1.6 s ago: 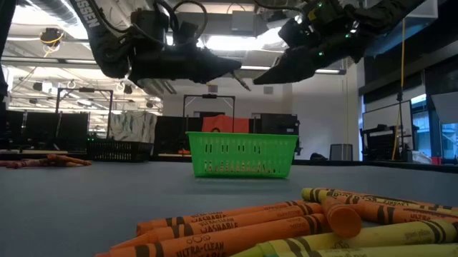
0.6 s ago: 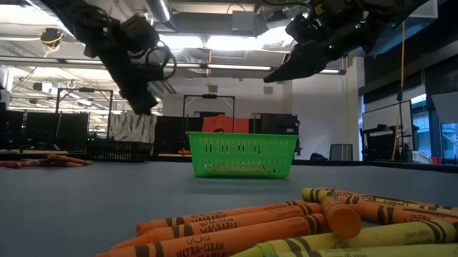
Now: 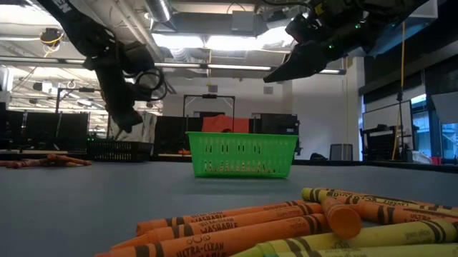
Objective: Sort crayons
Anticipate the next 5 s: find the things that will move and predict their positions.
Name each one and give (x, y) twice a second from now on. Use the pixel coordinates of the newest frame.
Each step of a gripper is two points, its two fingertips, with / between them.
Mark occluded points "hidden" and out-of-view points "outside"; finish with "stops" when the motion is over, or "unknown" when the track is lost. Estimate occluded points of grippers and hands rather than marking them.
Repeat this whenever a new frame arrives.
robot's left gripper: (129, 129)/(129, 130) (164, 111)/(166, 113) (204, 94)/(206, 94) (209, 102)/(210, 102) (214, 81)/(216, 80) (215, 83)/(216, 82) stops
robot's right gripper: (266, 80)/(265, 81) (264, 89)/(263, 89) (261, 100)/(264, 98) (265, 106)/(270, 105) (258, 136)/(262, 134) (255, 149)/(258, 147) (254, 153)/(257, 151) (257, 159)/(260, 157) (261, 165)/(263, 163) (262, 164)/(263, 164) (268, 137)/(268, 137)

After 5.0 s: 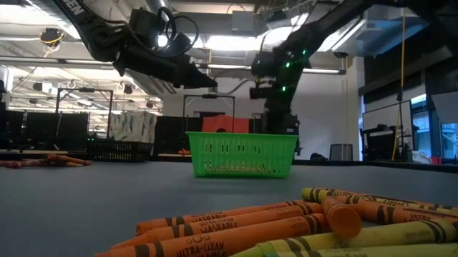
robot's right gripper: (268, 137)/(268, 137) (271, 121)/(271, 121) (263, 146)/(264, 142) (255, 144)/(255, 142) (275, 153)/(275, 153) (272, 157)/(272, 157) (270, 159)/(270, 159) (274, 161)/(274, 161) (273, 161)/(273, 161) (278, 146)/(278, 146) (276, 151)/(285, 152)

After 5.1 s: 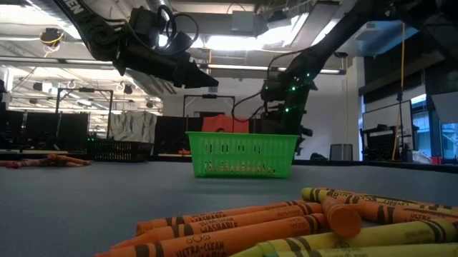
yellow-green crayon: hidden hidden hidden hidden hidden (243, 68) (242, 65) (241, 61) (235, 62) (183, 78) (137, 109)
robot's left gripper: (216, 84)/(217, 83) (216, 83)/(217, 83) (216, 83)/(217, 82) (218, 82)/(219, 81) (221, 77)/(222, 75) (234, 64)/(235, 60) (239, 54)/(239, 51) (239, 51)/(239, 51) (236, 54)/(236, 54) (187, 81)/(187, 81) (140, 105)/(140, 105)
robot's right gripper: (276, 157)/(286, 157) (282, 165)/(285, 164) (285, 159)/(285, 159) (275, 127)/(275, 127) (260, 92)/(260, 93) (246, 73)/(246, 73) (243, 69)/(243, 70) (243, 65)/(242, 65) (248, 66)/(247, 69) (256, 78)/(257, 79) (256, 77)/(257, 79)

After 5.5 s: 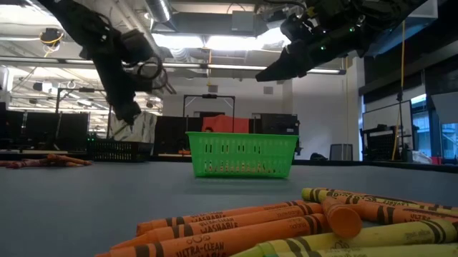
robot's left gripper: (131, 121)/(131, 122) (148, 113)/(151, 116) (204, 86)/(205, 85) (220, 111)/(222, 111) stops
robot's right gripper: (256, 78)/(257, 80) (256, 78)/(257, 80) (258, 82)/(259, 83) (259, 98)/(263, 96) (276, 139)/(281, 137) (270, 160)/(274, 157) (270, 164)/(273, 160) (267, 167)/(268, 164) (269, 168)/(269, 167) (269, 156)/(269, 156) (268, 143)/(268, 143)

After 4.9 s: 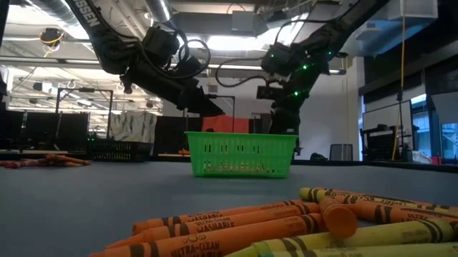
yellow-green crayon: hidden hidden hidden hidden hidden (267, 122) (257, 84) (249, 60) (242, 58) (236, 56) (222, 59)
robot's left gripper: (219, 112)/(221, 112) (219, 111)/(221, 111) (219, 112)/(221, 112) (219, 112)/(221, 112) (219, 111)/(222, 111) (223, 105)/(225, 104) (234, 82)/(236, 82) (236, 70)/(237, 69) (238, 52)/(238, 49) stops
robot's right gripper: (268, 140)/(268, 140) (272, 161)/(272, 160) (269, 167)/(269, 165) (271, 170)/(271, 170) (274, 151)/(274, 151) (278, 128)/(278, 128) (266, 91)/(266, 91) (256, 71)/(256, 71) (249, 63)/(249, 63) (241, 71)/(241, 71) (241, 71)/(241, 71)

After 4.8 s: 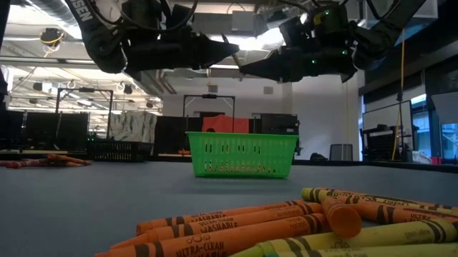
yellow-green crayon: (233, 54) (205, 66) (177, 77) (144, 87) (130, 103) hidden hidden hidden hidden hidden hidden
robot's left gripper: (239, 48)/(239, 48) (238, 57)/(238, 57) (195, 82)/(195, 82) (150, 85)/(150, 86) (132, 104)/(132, 105) (131, 125)/(131, 126) (127, 126)/(129, 129) (179, 92)/(182, 92) (198, 80)/(200, 79) stops
robot's right gripper: (241, 70)/(241, 70) (244, 72)/(244, 72) (261, 85)/(263, 83) (260, 82)/(262, 81) (260, 83)/(262, 82) (261, 85)/(263, 84) (261, 85)/(263, 84) (261, 86)/(263, 85) (262, 95)/(265, 93) (258, 134)/(262, 133) (260, 157)/(263, 155)

